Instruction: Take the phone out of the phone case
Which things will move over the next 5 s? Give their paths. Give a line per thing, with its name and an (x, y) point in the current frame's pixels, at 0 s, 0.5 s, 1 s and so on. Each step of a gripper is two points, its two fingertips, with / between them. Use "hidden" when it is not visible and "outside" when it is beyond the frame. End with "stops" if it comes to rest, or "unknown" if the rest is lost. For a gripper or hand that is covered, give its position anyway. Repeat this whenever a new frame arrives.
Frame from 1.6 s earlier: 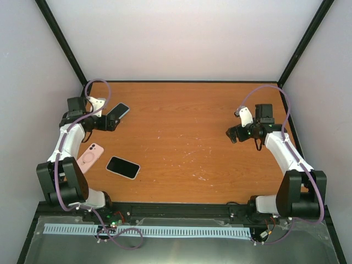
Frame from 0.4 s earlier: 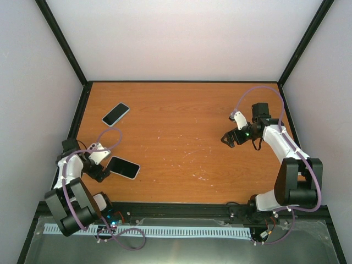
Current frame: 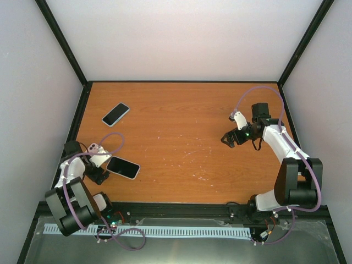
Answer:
black phone with blue edges: (123, 168) (130, 163) (137, 159) (145, 156) (149, 157) (149, 157) (149, 157) (149, 157) (154, 146) (171, 106) (180, 100)
off-white phone case: (123, 168) (130, 163) (137, 159) (145, 156) (149, 157) (149, 157) (149, 157) (149, 157) (154, 146) (171, 106) (180, 100)
robot's left gripper: (94, 164)/(108, 177) (99, 153)/(112, 165) (116, 139)/(127, 152) (142, 131)/(151, 145) (151, 134)/(158, 149) (145, 143)/(145, 161) (149, 146)/(146, 163) (151, 148)/(148, 165) (155, 141)/(155, 155) (164, 105)/(172, 117) (175, 96)/(185, 108)
robot's right gripper: (222, 141)/(236, 133) (222, 141)/(236, 133) (222, 140)/(236, 132) (222, 140)/(236, 132) (221, 138)/(235, 130) (219, 135)/(232, 128) (218, 133)/(231, 128) (218, 132)/(231, 128) (215, 122)/(228, 120) (201, 107)/(212, 109) (189, 96)/(196, 99)

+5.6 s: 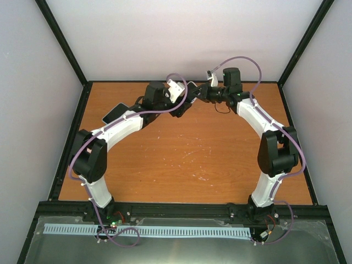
black phone with blue edges: (184, 98) (187, 102) (193, 108) (192, 112) (190, 115) (189, 115) (189, 116) (187, 116) (186, 118) (187, 116) (187, 115)
off-white phone case: (184, 98) (187, 102) (193, 108) (192, 112) (190, 115) (189, 115) (189, 116) (187, 116) (186, 118) (187, 116) (187, 115)
robot's left gripper: (180, 94)/(191, 105) (173, 95)/(186, 109) (162, 111)/(168, 125) (167, 118)/(171, 130) (169, 119)/(171, 130) (170, 118)/(173, 128) (171, 118)/(173, 129) (169, 116)/(172, 126) (162, 117)/(167, 126) (166, 117)/(167, 131) (170, 116)/(170, 128)
robot's right gripper: (190, 93)/(191, 93) (197, 92)/(198, 92) (200, 102)/(200, 101) (196, 106)/(196, 106) (195, 107)/(195, 107) stops

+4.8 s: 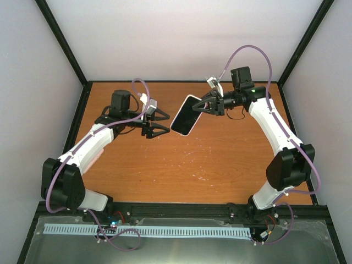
black phone with blue edges: (187, 115) (187, 116) (186, 117) (180, 120) (176, 118) (172, 119) (167, 112) (164, 102) stops
off-white phone case: (187, 115) (187, 116) (187, 116) (181, 118) (176, 117) (173, 119) (167, 113) (164, 103) stops
robot's left gripper: (169, 117)/(169, 130) (170, 116)/(171, 128) (171, 116)/(173, 124) (180, 116)/(180, 123) (177, 117)/(177, 118) (173, 122)/(173, 122) (168, 117)/(168, 117) (164, 106)/(165, 105) (164, 103)/(164, 102) stops
robot's right gripper: (193, 108)/(192, 107) (193, 109)/(193, 108) (193, 110)/(193, 108) (185, 113)/(185, 112) (180, 109)/(180, 108) (177, 110)/(176, 109) (182, 104)/(184, 102) (182, 103)/(188, 93) (167, 112)/(170, 101) (161, 116)/(163, 105) (163, 107)/(164, 101)

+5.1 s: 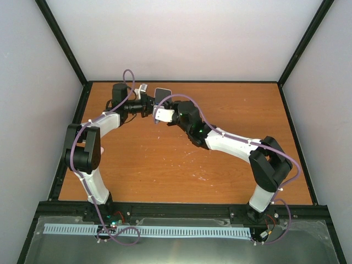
black phone with blue edges: (162, 101) (163, 97) (185, 83) (212, 80) (226, 82) (230, 84) (229, 84) (220, 86) (201, 90) (189, 94) (183, 96)
off-white phone case: (162, 103) (159, 103) (166, 106) (192, 108) (210, 108) (209, 109) (208, 112) stops
robot's left gripper: (163, 104)/(163, 103) (160, 106)/(161, 105) (162, 110)/(163, 109) (199, 112)/(200, 111) (211, 109)/(212, 108) (208, 112)/(213, 110) (197, 112)/(209, 105) (173, 97)/(183, 88) (171, 89)/(173, 82) (176, 93)/(177, 87) (178, 94)/(178, 90)
robot's right gripper: (164, 103)/(164, 102) (166, 98)/(166, 97) (189, 82)/(190, 81) (214, 85)/(215, 84) (228, 84)/(229, 84) (230, 86)/(231, 85) (228, 86)/(229, 85) (220, 91)/(221, 90) (200, 98)/(200, 97) (189, 102)/(189, 102) (183, 104)/(183, 103)

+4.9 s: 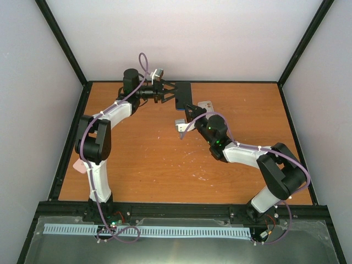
black phone with blue edges: (183, 96) (180, 93) (176, 84) (175, 85) (186, 90) (189, 90) (190, 90) (208, 115) (212, 135) (211, 142) (211, 144)
robot's left gripper: (178, 95)/(178, 89) (178, 93)/(178, 91) (175, 86)/(176, 85) (170, 80)/(170, 80) (180, 85)/(180, 86) (187, 86)/(187, 87) (188, 86)/(188, 87) (181, 84)/(184, 91) (174, 88)/(179, 95) (171, 90)/(178, 97) (170, 92)/(177, 99)
robot's right gripper: (185, 104)/(185, 103) (182, 104)/(182, 102) (187, 116)/(189, 104) (190, 108)/(200, 87) (193, 99)/(199, 90) (194, 98)/(196, 96) (195, 97)/(195, 96) (209, 115)/(209, 114) (216, 137)/(216, 137) (214, 145)/(215, 146) (213, 146)/(216, 150)

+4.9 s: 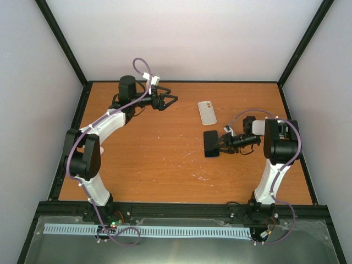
phone in light blue case: hidden hidden (115, 114) (115, 114) (115, 114) (115, 114) (116, 114) (127, 121) (158, 110) (170, 106) (173, 104)
robot's left gripper: (170, 91)/(177, 98) (165, 96)/(174, 101) (129, 94)/(141, 96) (106, 110)/(120, 115) (105, 111)/(118, 117) (109, 113)/(121, 119) (113, 111)/(122, 118) (123, 117)/(134, 123) (153, 103)/(164, 110) (169, 102)/(180, 110) (171, 100)/(183, 109)
robot's right gripper: (213, 147)/(216, 150) (210, 144)/(220, 150) (212, 146)/(224, 149) (213, 137)/(226, 138) (214, 131)/(227, 130) (214, 122)/(227, 120) (212, 112)/(225, 110) (204, 103)/(215, 104) (187, 100)/(198, 102) (178, 102)/(186, 105) (177, 102)/(181, 104)

